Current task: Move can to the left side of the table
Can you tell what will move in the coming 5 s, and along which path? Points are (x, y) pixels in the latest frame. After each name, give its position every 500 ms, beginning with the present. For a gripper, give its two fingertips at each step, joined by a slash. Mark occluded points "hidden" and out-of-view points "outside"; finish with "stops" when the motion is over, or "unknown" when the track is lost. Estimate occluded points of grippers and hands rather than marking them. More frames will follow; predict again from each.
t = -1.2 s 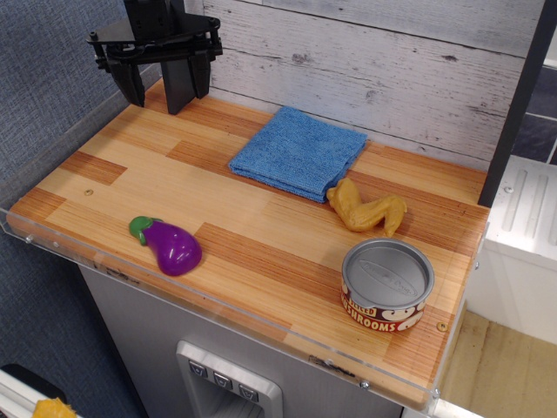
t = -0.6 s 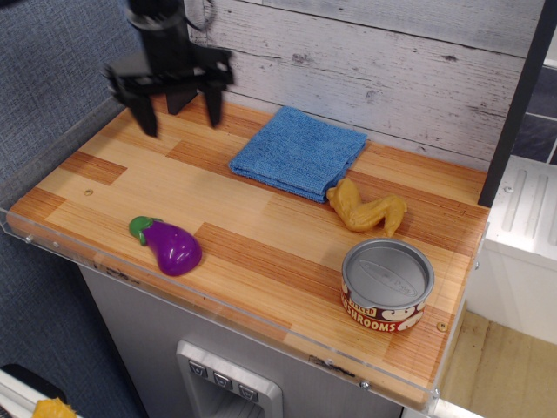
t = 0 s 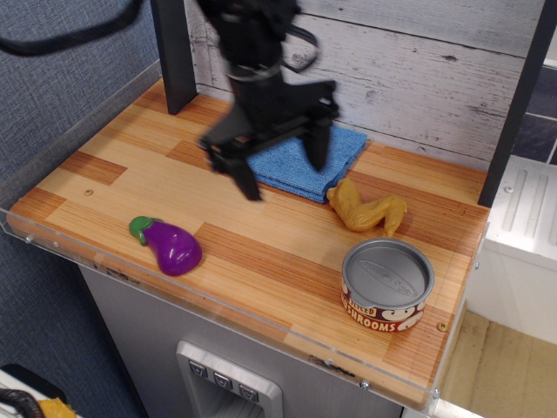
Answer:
sliced mushrooms can: (386, 285) (386, 285) (386, 285) (386, 285) (380, 277) (337, 258) (276, 239) (248, 207) (205, 192) (168, 169) (145, 149)
black robot gripper: (255, 199)/(319, 169) (341, 259)/(406, 227) (420, 311)/(484, 277) (432, 340)/(492, 303) (403, 337)/(460, 300) (354, 312)/(406, 275) (296, 288)/(341, 250) (264, 251)/(310, 216) (220, 231)/(264, 195) (184, 203)/(224, 169) (159, 178)/(198, 147)

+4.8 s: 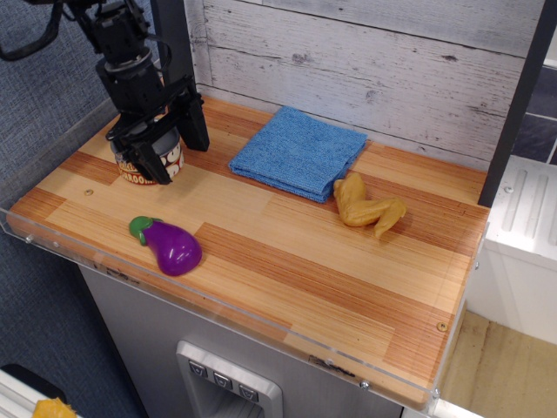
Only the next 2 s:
black robot gripper: (165, 183)/(203, 151) (157, 168)/(201, 141) (178, 144)/(236, 130) (166, 142)/(222, 145) (87, 144)/(144, 157)

